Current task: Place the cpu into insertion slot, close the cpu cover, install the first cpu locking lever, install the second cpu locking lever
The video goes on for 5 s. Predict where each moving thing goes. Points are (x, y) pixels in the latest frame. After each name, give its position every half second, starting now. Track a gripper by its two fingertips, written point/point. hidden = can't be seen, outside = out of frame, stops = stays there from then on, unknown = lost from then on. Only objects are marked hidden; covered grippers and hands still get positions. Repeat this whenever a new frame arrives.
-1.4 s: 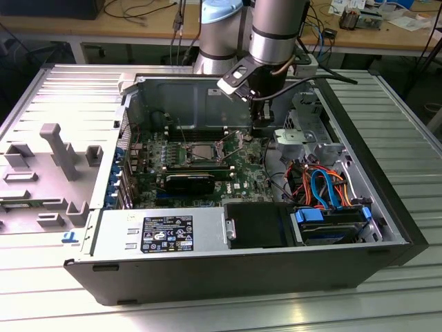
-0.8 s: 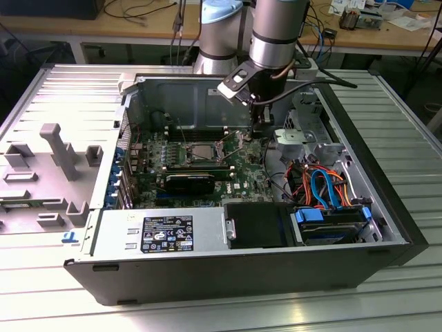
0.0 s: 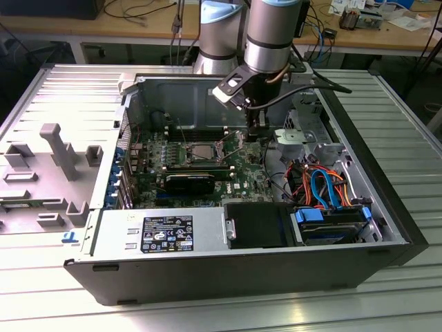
metal CPU socket cover: (231, 146) (230, 145) (228, 144) (227, 144) (225, 143) (223, 143) (222, 143) (221, 142) (220, 142) (219, 142) (211, 147)
gripper: (249, 141)/(249, 140) (247, 141)/(247, 141) (243, 141)/(243, 141) (239, 140)/(239, 140) (234, 140)/(234, 140) (231, 138)/(231, 138) (229, 138)/(229, 138) (228, 138)/(228, 138) stops

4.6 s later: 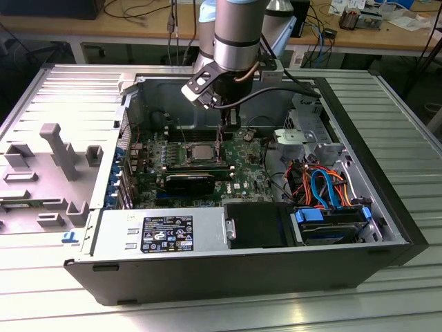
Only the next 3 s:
metal CPU socket cover: (219, 142) (209, 148) (202, 151) stops
gripper: (226, 138)/(226, 138) (225, 138)/(225, 138) (224, 138)/(224, 138) (223, 138)/(223, 138) (219, 138)/(219, 138) (215, 138)/(215, 138) (214, 138)/(214, 138)

